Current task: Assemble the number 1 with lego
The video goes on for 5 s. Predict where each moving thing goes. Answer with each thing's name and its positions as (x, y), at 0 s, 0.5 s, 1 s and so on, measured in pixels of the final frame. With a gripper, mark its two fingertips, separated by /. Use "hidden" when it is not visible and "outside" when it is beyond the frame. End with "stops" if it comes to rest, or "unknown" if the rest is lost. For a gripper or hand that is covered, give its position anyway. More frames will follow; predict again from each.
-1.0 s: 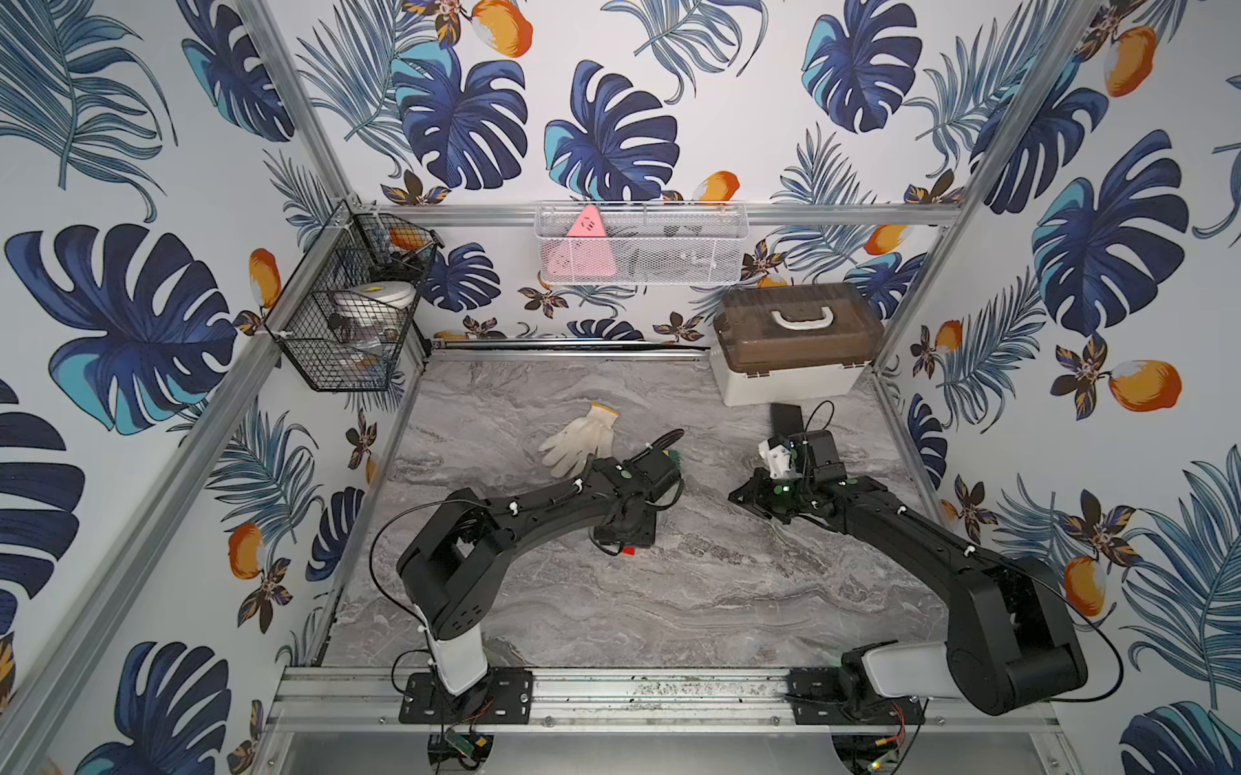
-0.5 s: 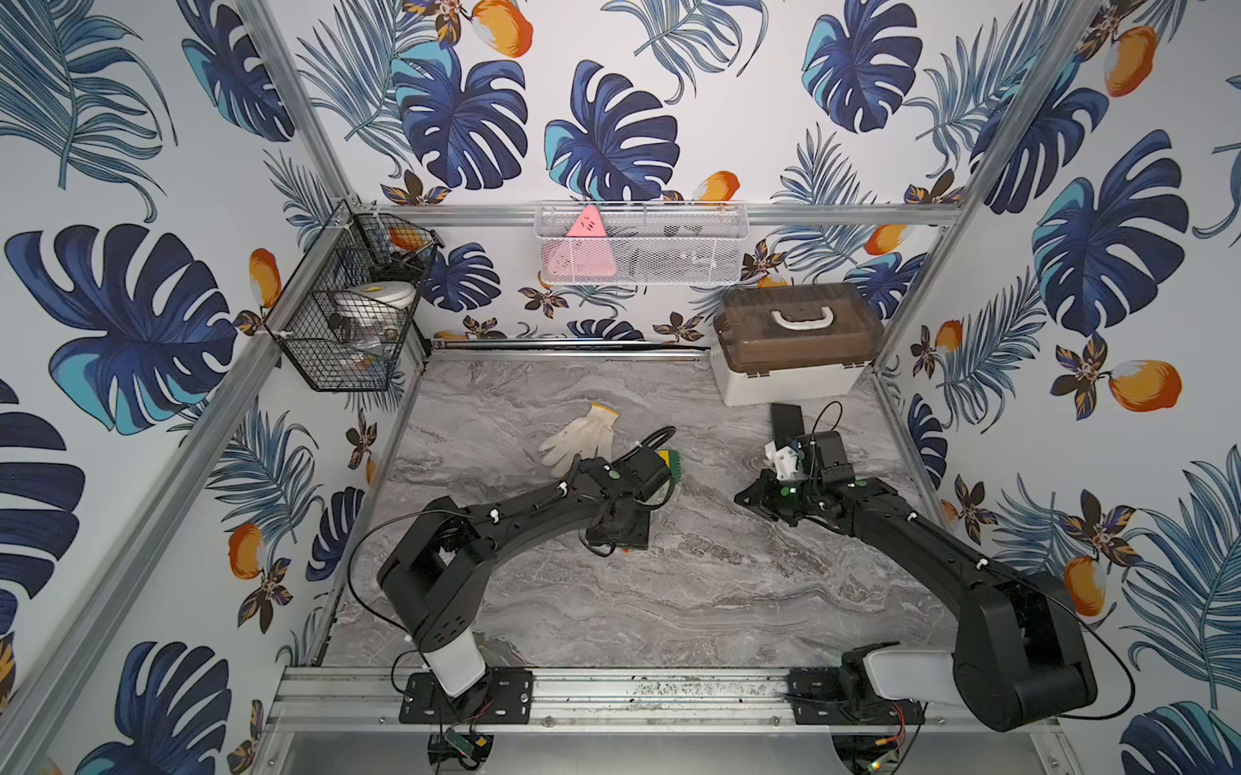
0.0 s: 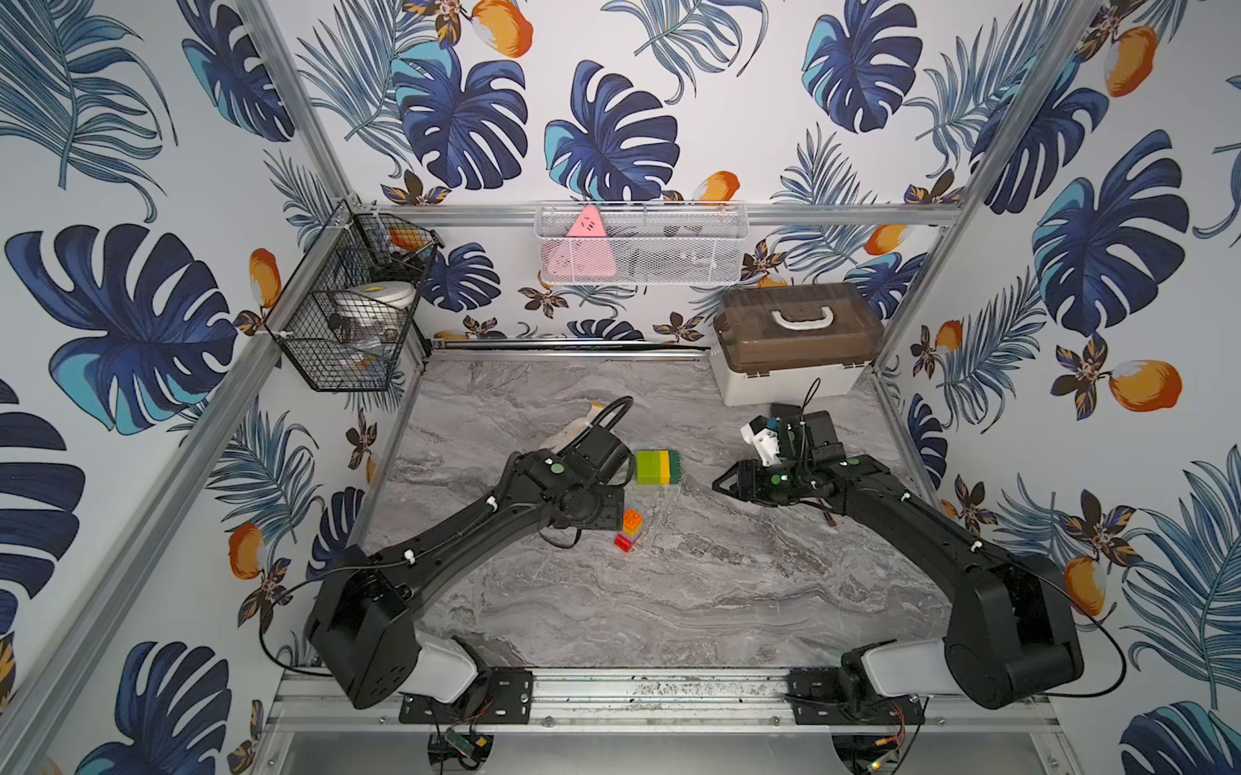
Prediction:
red, lilac, yellow and orange lego stack: (628, 529) (628, 529) (628, 529) (628, 529) (628, 531) (646, 532) (663, 533) (661, 529) (656, 513) stops
robot's left gripper: (580, 514)/(616, 516) (537, 543)/(571, 540) stops
robot's right gripper: (713, 486)/(729, 490) (644, 514)/(667, 498) (625, 531)/(648, 512) (621, 533)/(639, 518) (624, 527)/(637, 518) (655, 519)/(669, 526) (666, 523)/(676, 538) (665, 519)/(671, 535) (660, 505)/(663, 523) stops

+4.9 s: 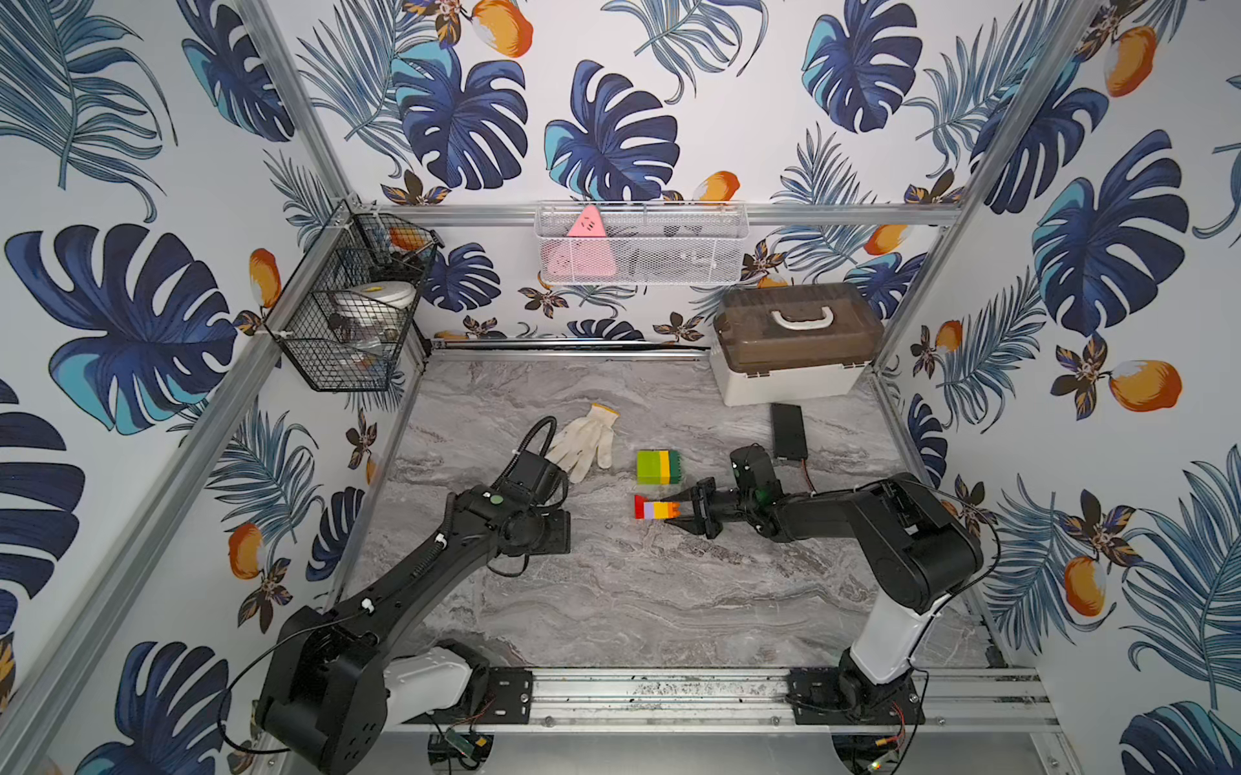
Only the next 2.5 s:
robot's left gripper: (538, 541)/(569, 539) (535, 541)/(566, 540) (491, 500)/(539, 492) (454, 500)/(502, 489) (464, 482)/(510, 472) (482, 469)/(528, 466)
robot's right gripper: (663, 503)/(666, 522) (662, 495)/(666, 516) (722, 449)/(745, 466) (783, 462)/(822, 468) (781, 475)/(823, 478) (774, 458)/(819, 461)

